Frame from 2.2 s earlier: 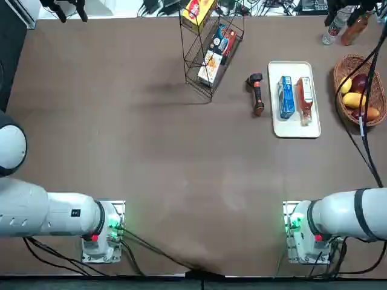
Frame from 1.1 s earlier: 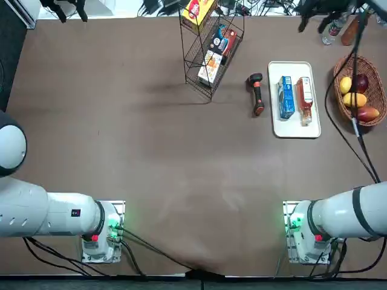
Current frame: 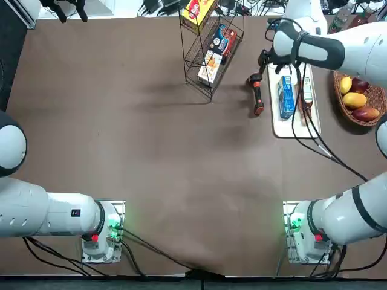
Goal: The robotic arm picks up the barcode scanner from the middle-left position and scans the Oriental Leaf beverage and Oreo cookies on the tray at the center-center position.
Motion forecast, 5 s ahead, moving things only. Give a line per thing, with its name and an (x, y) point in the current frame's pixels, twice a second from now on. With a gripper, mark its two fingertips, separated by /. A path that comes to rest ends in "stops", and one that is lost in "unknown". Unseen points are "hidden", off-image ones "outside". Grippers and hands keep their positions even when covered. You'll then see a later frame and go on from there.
black and red barcode scanner: (257, 94) (257, 94) (257, 94) (257, 94) (257, 94) (257, 93) (257, 93) (264, 88) (275, 81) (286, 75) (295, 75)
right gripper: (260, 72)/(277, 73) (255, 80)/(271, 81) (250, 88)/(266, 89) (250, 90)/(265, 90) (250, 92)/(265, 92) (251, 92)/(263, 92) (252, 92)/(262, 92) (259, 88)/(269, 89) (269, 82)/(279, 83) (280, 76)/(290, 77) (288, 77)/(299, 78)

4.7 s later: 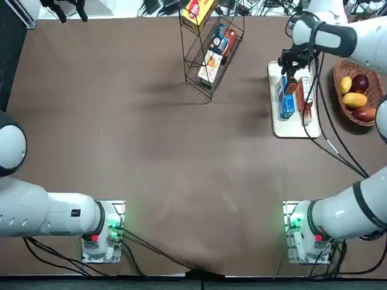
black and red barcode scanner: (290, 72) (298, 77) (298, 79) (294, 80) (305, 74) (316, 73) (320, 74) (320, 74) (320, 74) (306, 72) (288, 71)
right gripper: (283, 74)/(293, 75) (291, 78)/(301, 79) (290, 81)/(300, 82) (287, 82)/(297, 83) (297, 76)/(308, 77) (308, 76)/(318, 77) (312, 77)/(322, 78) (313, 77)/(323, 79) (312, 78)/(322, 79) (299, 75)/(309, 76) (282, 73)/(292, 74)

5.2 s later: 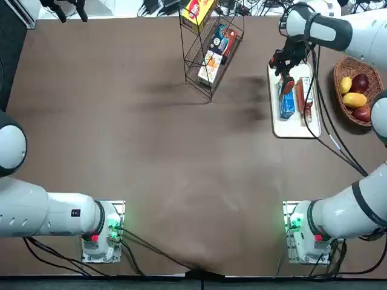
black and red barcode scanner: (283, 72) (276, 77) (270, 82) (265, 82) (260, 82) (257, 82) (254, 83) (250, 84) (246, 87) (249, 92) (250, 98)
right gripper: (277, 75)/(287, 76) (270, 80)/(280, 80) (264, 84)/(274, 85) (259, 85)/(270, 85) (254, 83)/(265, 85) (250, 83)/(261, 85) (248, 84)/(258, 85) (245, 85)/(255, 87) (241, 88)/(252, 89) (244, 92)/(254, 94) (245, 98)/(255, 98)

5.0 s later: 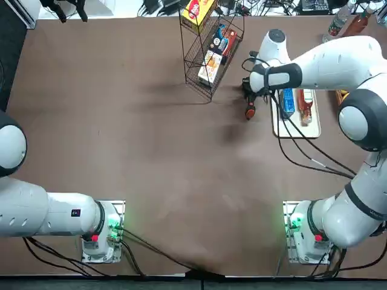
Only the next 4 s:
right gripper: (245, 98)/(255, 98) (246, 99)/(255, 100) (244, 96)/(258, 97) (245, 81)/(262, 82) (258, 55)/(275, 56) (281, 36)/(299, 36) (304, 20)/(325, 20) (324, 15)/(346, 14) (329, 18)/(351, 16)

